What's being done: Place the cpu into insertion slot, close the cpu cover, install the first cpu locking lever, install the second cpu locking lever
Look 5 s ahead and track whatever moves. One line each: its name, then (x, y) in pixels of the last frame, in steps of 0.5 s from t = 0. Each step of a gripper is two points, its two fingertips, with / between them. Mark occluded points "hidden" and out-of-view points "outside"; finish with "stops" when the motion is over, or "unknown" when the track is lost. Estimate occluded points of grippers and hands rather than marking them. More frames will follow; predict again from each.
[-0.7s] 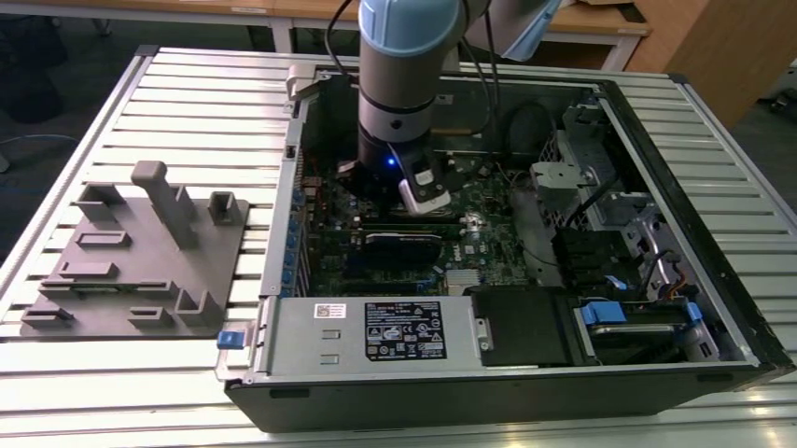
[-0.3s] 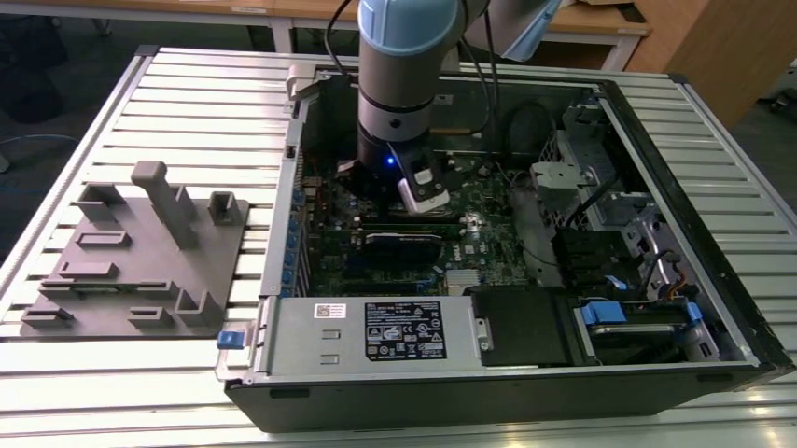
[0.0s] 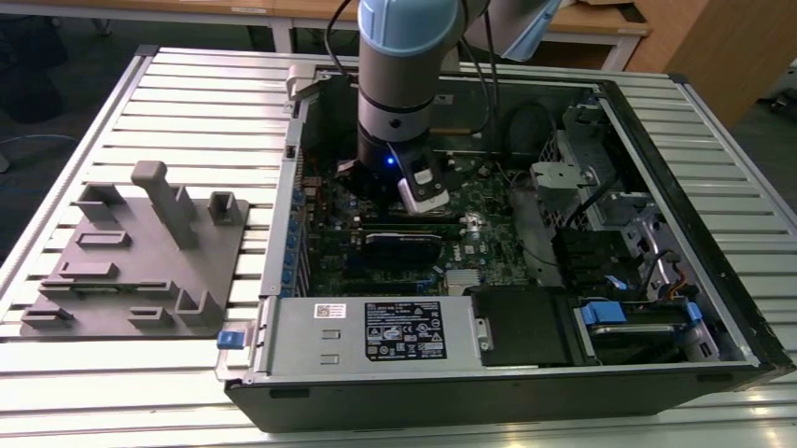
gripper: (382, 215)/(382, 215) (382, 216)/(382, 216) (383, 212)/(382, 212) (383, 206)/(383, 205) (383, 201)/(383, 201) (384, 201)/(384, 201) (392, 202)/(392, 202) (403, 202)/(403, 202) (412, 202)/(411, 202) (413, 198)/(412, 198) (412, 192)/(412, 192)

